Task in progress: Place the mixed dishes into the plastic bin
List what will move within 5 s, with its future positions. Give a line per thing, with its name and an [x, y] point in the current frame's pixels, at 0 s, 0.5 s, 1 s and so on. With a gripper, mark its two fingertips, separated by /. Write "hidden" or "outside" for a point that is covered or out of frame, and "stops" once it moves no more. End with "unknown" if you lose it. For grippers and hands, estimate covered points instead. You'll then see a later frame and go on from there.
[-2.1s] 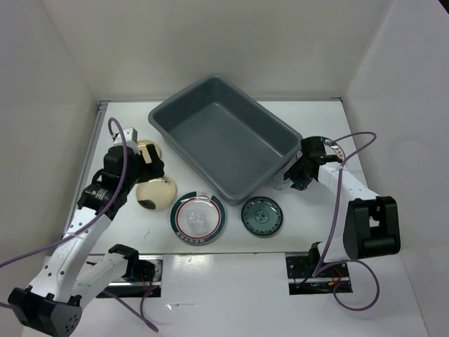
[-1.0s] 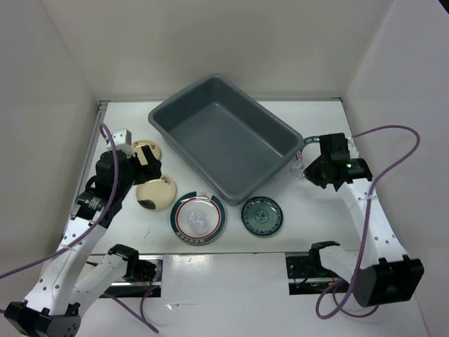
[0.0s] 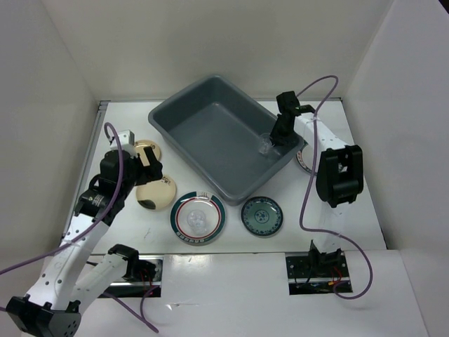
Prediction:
clear plastic cup: [198, 220] [198, 220] [198, 220] [198, 220] [197, 220] [200, 217] [223, 205] [253, 154] [265, 139] [266, 142] [267, 144]
robot's left gripper: [137, 169]/[161, 164] [138, 169]/[162, 165] [173, 184]/[189, 180] [186, 216]/[201, 215] [182, 220]/[194, 218] [187, 218]/[187, 218] [212, 207]/[212, 207] [243, 153]/[243, 153] [254, 137]/[254, 137] [260, 137]/[261, 137] [258, 126]/[275, 130]
robot's right gripper: [274, 145]/[274, 145] [266, 143]/[280, 148] [279, 100]/[300, 109] [280, 124]/[301, 132] [283, 125]/[304, 134] [285, 125]/[306, 134] [285, 125]/[307, 133] [300, 121]/[322, 131] [304, 138]/[325, 149] [303, 141]/[324, 152] [304, 142]/[326, 154]

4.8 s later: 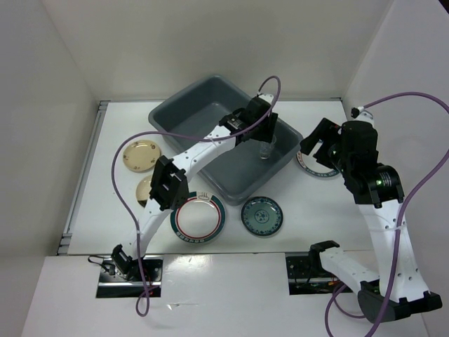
white plate with lettered green rim: [320, 157] [320, 157] [320, 157] [320, 157] [320, 157] [320, 157] [320, 147] [327, 126] [290, 77] [230, 117] [218, 128]
robot's left gripper: [257, 132]/[271, 136] [252, 113]/[272, 118] [241, 143]/[261, 148] [229, 158]/[248, 164] [225, 163]/[244, 169] [224, 165]/[243, 172] [222, 166]/[241, 173] [221, 166]/[241, 173] [194, 135]/[218, 140] [164, 132]/[190, 132] [163, 138]/[187, 136]
robot's right gripper: [303, 142]/[325, 153] [314, 167]/[328, 183] [321, 176]/[327, 193] [320, 170]/[321, 187] [321, 171]/[322, 186] [322, 171]/[322, 178] [324, 162]/[324, 162] [337, 153]/[337, 153] [296, 89]/[296, 89] [239, 127]/[239, 127] [236, 130]/[236, 130]

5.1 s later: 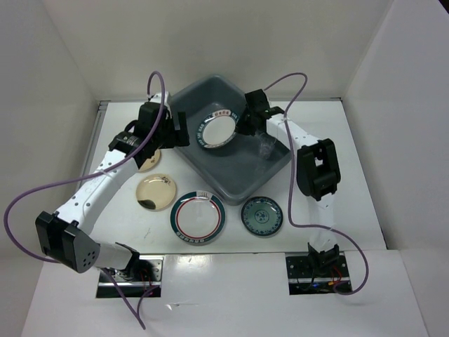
white plate with green and red rim: [198, 218] [198, 218] [198, 218] [198, 218] [198, 218] [198, 218] [200, 215] [204, 212] [198, 207] [199, 201] [212, 209]
robot's left gripper: [163, 138]/[187, 136] [167, 138]/[190, 136] [167, 147]/[189, 145] [167, 197]/[184, 192] [168, 222]/[185, 214] [169, 231]/[183, 220] [175, 225]/[182, 219] [182, 221]/[182, 220] [177, 214]/[177, 214] [175, 206]/[175, 206] [185, 205]/[185, 205]
robot's right gripper: [236, 131]/[236, 131] [231, 134]/[241, 139] [246, 101]/[264, 108] [260, 115]/[280, 122] [262, 119]/[283, 126] [263, 122]/[284, 128] [264, 122]/[285, 128] [266, 123]/[288, 128] [267, 119]/[289, 125] stops

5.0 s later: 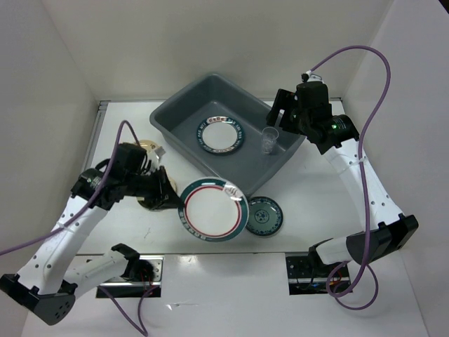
white plate with green and red rim: [213, 209] [224, 152] [223, 143] [221, 134] [223, 133] stops
beige floral saucer: [142, 156] [142, 156] [142, 156] [142, 156] [142, 156] [142, 156] [142, 156] [142, 156] [143, 156] [145, 156] [135, 150]
robot's left gripper: [185, 205]/[185, 205] [198, 155]/[198, 155] [198, 114]/[198, 114] [202, 133]/[202, 133] [197, 139]/[207, 133] [188, 113]/[200, 106] [111, 148]/[120, 136] [123, 179]/[129, 167] [133, 177]/[138, 166] [138, 171]/[139, 168] [135, 164]/[135, 164]
robot's right gripper: [268, 118]/[291, 124] [278, 109]/[304, 118] [289, 114]/[315, 123] [294, 116]/[321, 125] [294, 119]/[321, 128] [279, 138]/[305, 141] [274, 146]/[298, 147] [276, 151]/[300, 152] stops

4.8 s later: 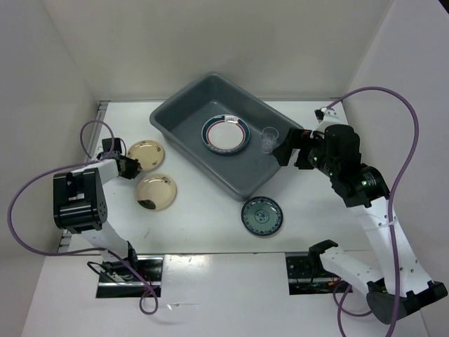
beige floral saucer: [145, 156] [119, 141] [157, 99] [216, 118] [227, 135] stops
robot's left gripper: [138, 171]/[139, 168] [120, 159]/[120, 159] [125, 96]/[125, 96] [215, 125]/[215, 125] [212, 137]/[212, 137] [212, 142]/[217, 139] [195, 122]/[213, 113] [116, 132]/[134, 118] [120, 195]/[138, 179] [137, 207]/[149, 191] [144, 207]/[147, 202]
robot's right gripper: [274, 151]/[299, 152] [274, 151]/[298, 152] [272, 151]/[296, 152] [275, 149]/[300, 150] [276, 149]/[301, 151] [278, 151]/[302, 154] [277, 155]/[301, 158] [271, 156]/[294, 158] [269, 159]/[292, 161] stops

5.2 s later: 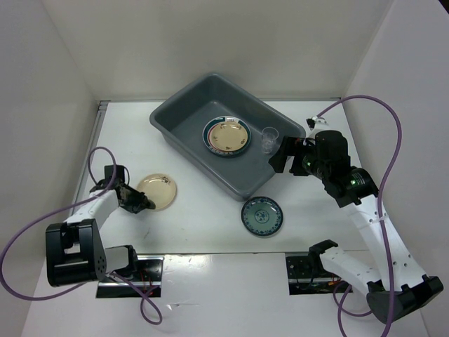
cream saucer with dark patch: [156, 192] [145, 174] [162, 148] [213, 112] [224, 122] [227, 135] stops
robot's left gripper: [144, 207]/[147, 202] [139, 191]/[139, 191] [111, 130]/[111, 130] [196, 104]/[196, 104] [211, 134]/[211, 134] [207, 138]/[218, 129] [200, 109]/[216, 98] [195, 174]/[210, 163] [218, 219]/[233, 208] [231, 228]/[243, 215] [248, 227]/[251, 222]
robot's right gripper: [270, 160]/[294, 162] [271, 160]/[294, 161] [272, 160]/[295, 161] [272, 159]/[296, 160] [275, 158]/[299, 161] [277, 159]/[301, 164] [276, 159]/[300, 164] [280, 149]/[304, 154] [279, 148]/[304, 152] [279, 148]/[304, 152] [278, 154]/[303, 156]

